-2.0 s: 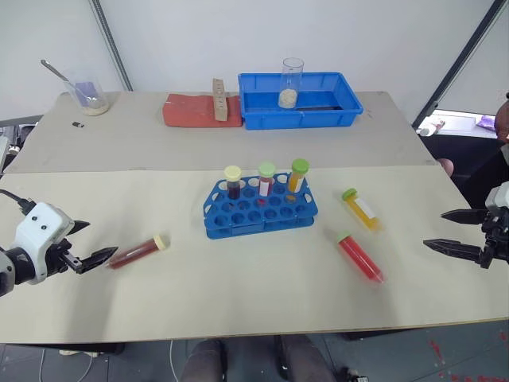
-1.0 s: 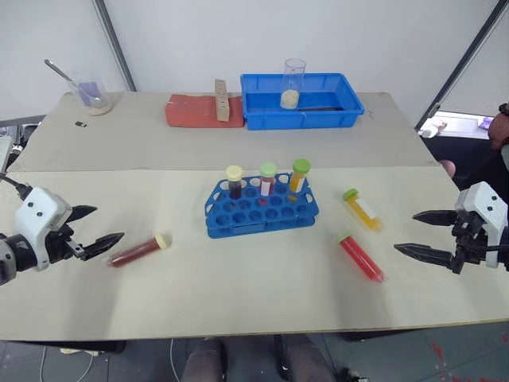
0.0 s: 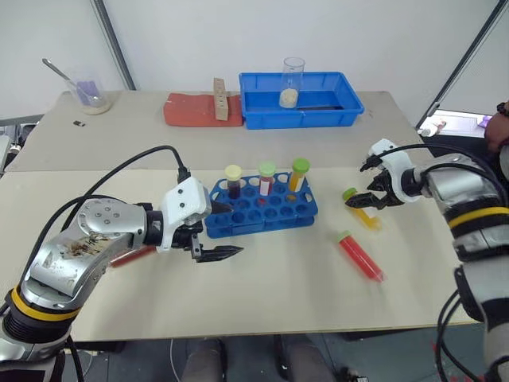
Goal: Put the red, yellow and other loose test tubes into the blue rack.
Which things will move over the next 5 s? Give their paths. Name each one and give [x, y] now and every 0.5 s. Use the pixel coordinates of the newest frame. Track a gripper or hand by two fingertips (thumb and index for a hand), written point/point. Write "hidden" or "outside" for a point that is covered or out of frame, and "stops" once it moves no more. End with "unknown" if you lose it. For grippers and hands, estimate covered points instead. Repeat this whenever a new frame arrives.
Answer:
yellow test tube with green cap: [362, 209] [347, 202] [329, 192] [306, 184] [302, 184] [301, 184] [301, 185] [300, 186] [301, 189] [304, 196] [306, 201]
left gripper: [234, 208]/[244, 248] [234, 205]/[245, 244] [233, 199]/[245, 238] [241, 192]/[250, 231] [243, 197]/[251, 237] [243, 194]/[253, 233] [245, 192]/[255, 231] [247, 189]/[258, 228] [249, 188]/[259, 227] [250, 188]/[262, 226] [240, 194]/[251, 232]
right gripper: [360, 170]/[345, 203] [345, 174]/[332, 198] [331, 178]/[316, 190] [312, 171]/[294, 177] [309, 172]/[292, 177] [308, 173]/[289, 175] [308, 175]/[290, 177] [308, 177]/[291, 180] [313, 181]/[292, 186] [325, 191]/[296, 201] [340, 213]/[307, 231]
human hand: [488, 147]/[494, 151] [488, 149]/[494, 153] [488, 151]/[494, 155] [484, 150]/[491, 154] [479, 148]/[485, 152] [480, 147]/[487, 151] [481, 149]/[487, 153] [481, 151]/[487, 155] [481, 152]/[488, 156] [482, 153]/[488, 157] [477, 151]/[484, 155]

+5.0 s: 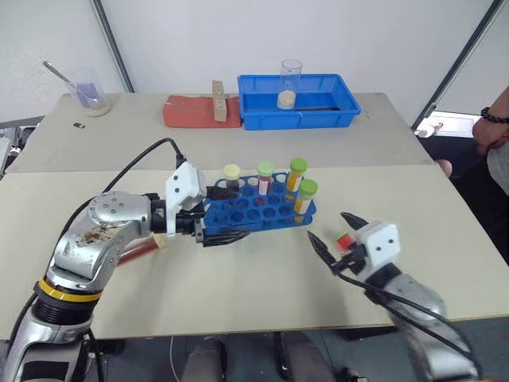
red test tube with light green cap: [360, 257] [360, 257] [361, 257] [350, 249] [287, 208] [268, 190] [268, 189] [272, 194] [272, 194] [270, 201] [271, 205]
left gripper: [240, 194]/[251, 232] [242, 230]/[243, 276] [254, 245]/[254, 294] [254, 240]/[256, 290] [225, 216]/[233, 257] [214, 204]/[225, 242] [214, 202]/[226, 240] [214, 196]/[226, 234] [214, 196]/[227, 233] [209, 199]/[220, 238] [168, 207]/[179, 243]
right gripper: [340, 213]/[307, 231] [364, 240]/[345, 249] [348, 221]/[340, 251] [338, 216]/[334, 245] [290, 188]/[276, 202] [275, 177]/[258, 184] [276, 177]/[259, 181] [280, 182]/[263, 185] [280, 182]/[263, 185] [280, 197]/[262, 202] [283, 219]/[262, 243]

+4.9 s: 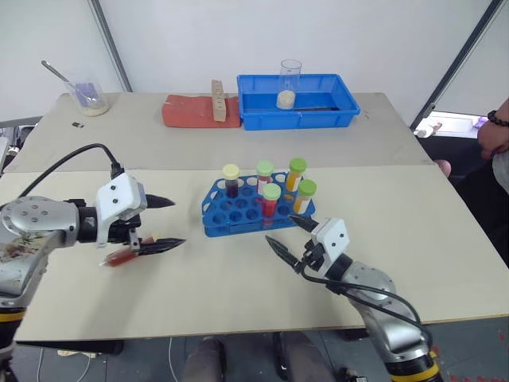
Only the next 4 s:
red test tube with light green cap: [270, 205] [276, 205] [277, 205] [281, 205] [280, 205] [279, 205] [277, 205] [273, 205] [272, 205]
dark red test tube with cream cap: [132, 251] [142, 247] [145, 241] [168, 218] [213, 190] [232, 192] [251, 193] [243, 197] [238, 204]
left gripper: [176, 204]/[187, 240] [137, 222]/[146, 254] [159, 220]/[164, 244] [180, 202]/[186, 218] [218, 173]/[229, 188] [236, 174]/[247, 188] [254, 175]/[265, 187] [241, 181]/[255, 190] [207, 191]/[225, 218]
right gripper: [289, 216]/[265, 236] [259, 234]/[251, 273] [258, 240]/[249, 280] [265, 234]/[255, 273] [282, 232]/[270, 271] [297, 234]/[283, 270] [311, 235]/[295, 270] [318, 224]/[299, 255] [331, 214]/[312, 246]
human hand: [482, 155]/[488, 159] [493, 160]/[499, 164] [493, 161]/[499, 165] [496, 165]/[503, 169] [496, 165]/[502, 169] [494, 165]/[501, 169] stops

